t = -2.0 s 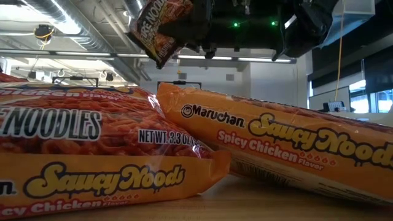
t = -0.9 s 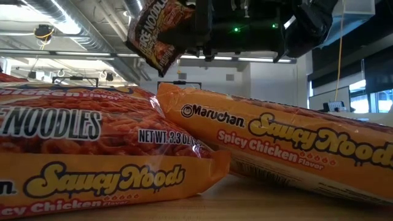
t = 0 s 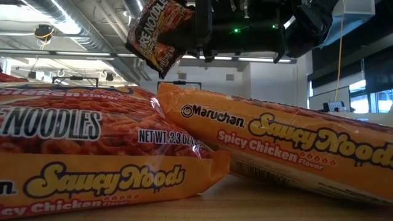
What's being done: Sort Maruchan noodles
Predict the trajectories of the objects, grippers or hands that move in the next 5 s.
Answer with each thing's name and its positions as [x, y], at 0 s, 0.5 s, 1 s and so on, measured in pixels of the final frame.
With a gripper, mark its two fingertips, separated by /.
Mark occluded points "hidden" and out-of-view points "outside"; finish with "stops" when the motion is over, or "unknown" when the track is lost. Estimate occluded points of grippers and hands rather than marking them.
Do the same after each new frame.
black Fire Noodle packet: [161, 35] [170, 23] [165, 19] [163, 19] [160, 20] [146, 21] [106, 28] [65, 44] [49, 68] [44, 95] hidden
robot's left gripper: outside [132, 1]/outside [153, 19]/outside [168, 29]/[163, 6] [168, 23]/[166, 12] [158, 22]/[156, 14] [104, 29]/[102, 22] [61, 47]/[59, 43] [48, 65]/[45, 63] [36, 91]/[33, 91] [40, 110]/[36, 113]
robot's right gripper: [159, 40]/[160, 41] [167, 27]/[168, 29] [165, 21]/[166, 24] [165, 21]/[165, 24] [164, 19]/[165, 23] [163, 14]/[166, 28] [163, 16]/[166, 30] stops

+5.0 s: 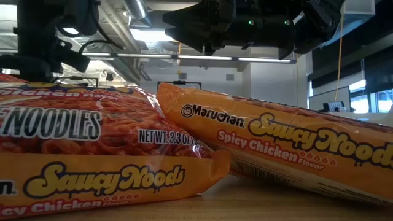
robot's left gripper: [40, 110]/[36, 113] [42, 101]/[37, 103] [84, 72]/[81, 69] [160, 31]/[154, 21] [158, 41]/[150, 31] [156, 33]/[147, 21] stops
robot's right gripper: [163, 19]/[166, 32] [163, 18]/[166, 32] [163, 19]/[166, 33] [176, 34]/[177, 50] [309, 14]/[301, 48] outside outside outside outside outside [319, 118]/[319, 118]

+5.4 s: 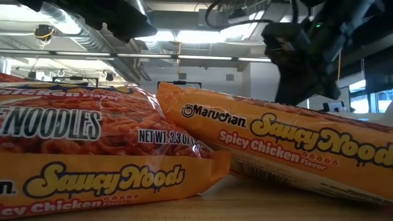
black Fire Noodle packet: hidden hidden hidden hidden hidden hidden hidden hidden hidden [343, 127] [309, 99]
orange Saucy Noods packet: [98, 147] [98, 147] [98, 147] [98, 147] [98, 147] [98, 147] [98, 147] [98, 147] [94, 147] [85, 147] [80, 147]
orange Saucy Noods packet: [289, 143] [289, 143] [289, 143] [289, 143] [289, 143] [289, 143] [289, 143] [289, 143] [285, 143] [276, 143] [273, 144]
robot's left gripper: [157, 32]/[147, 21] [164, 32]/[154, 18] [234, 61]/[237, 49] [256, 127]/[265, 127] [244, 126]/[252, 129] [252, 102]/[260, 99] [255, 134]/[263, 133] [253, 144]/[261, 145] [252, 145]/[260, 146] [252, 144]/[260, 145] [220, 93]/[220, 88]
robot's right gripper: [274, 113]/[274, 113] [274, 110]/[282, 116] [319, 121]/[317, 120] [319, 131]/[315, 132] [313, 113]/[306, 127] [273, 104]/[274, 117] [285, 128]/[287, 146] [298, 129]/[299, 156] [293, 113]/[292, 147] [298, 124]/[297, 146] [283, 76]/[279, 93]

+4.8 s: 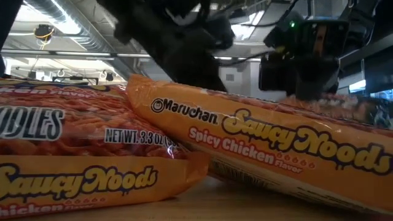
black Fire Noodle packet: [338, 117] [265, 72] [233, 53] [222, 79] [221, 75] [219, 78] [216, 81] [199, 59] [187, 25] [181, 4] [182, 3]
robot's left gripper: [237, 122]/[241, 120] [191, 68]/[187, 57] [181, 49]/[180, 32] [189, 62]/[192, 34] [204, 86]/[209, 60] [206, 81]/[208, 68] [204, 81]/[205, 71] [188, 54]/[187, 43] [178, 9]/outside outside outside
robot's right gripper: [298, 105]/[296, 120] [260, 53]/[256, 67] [228, 37]/[225, 45] [219, 70]/[216, 75] [215, 64]/[212, 70] [214, 61]/[211, 67] [247, 64]/[235, 76] [272, 66]/[260, 77] [229, 31]/[222, 47] [211, 5]/[208, 26] outside/[183, 9]

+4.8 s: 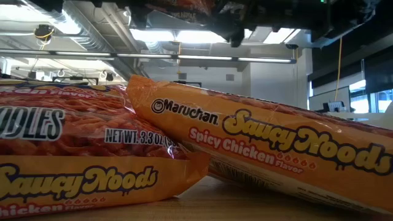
black Fire Noodle packet: [181, 4] [182, 1] [181, 6] [185, 20] [187, 26] [187, 26] [179, 25] [170, 25] [151, 23] [90, 22] [47, 50]
robot's left gripper: outside outside outside [167, 2]/outside [180, 5]/outside [198, 21]/outside [190, 37]/[186, 19] [188, 34]/[186, 25] [157, 25]/[155, 17] [90, 22]/[88, 13] [43, 56]/[41, 50]
robot's right gripper: outside/[194, 19] outside outside/[179, 3] [179, 21]/[180, 31] [181, 32]/[182, 41] [181, 32]/[182, 41] [181, 33]/[182, 42] [181, 28]/[182, 43] [208, 29]/[205, 45] [208, 37]/[206, 53] [207, 34]/[205, 51]

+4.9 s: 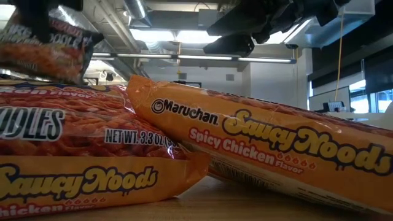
black Fire Noodle packet: [47, 47] [47, 64] [47, 80] [38, 83] [37, 79] [34, 95] hidden hidden hidden hidden hidden
robot's left gripper: [47, 49]/[46, 42] [48, 71]/[46, 67] [42, 87]/[39, 84] [33, 82]/[29, 78] [32, 75]/[29, 71] [27, 93]/[23, 90] [16, 111]/[11, 110] [20, 115]/[14, 114] [23, 103]/[13, 100] [80, 58]/[75, 48] [132, 54]/[126, 45]
robot's right gripper: [207, 34]/[205, 51] [207, 34]/[205, 51] [207, 35]/[205, 51] [207, 35]/[205, 51] [207, 35]/[205, 51] [207, 35]/[205, 51] [202, 49]/[200, 63] [201, 49]/[200, 63] [201, 48]/[199, 63] [205, 38]/[203, 54] [234, 49]/[236, 60]

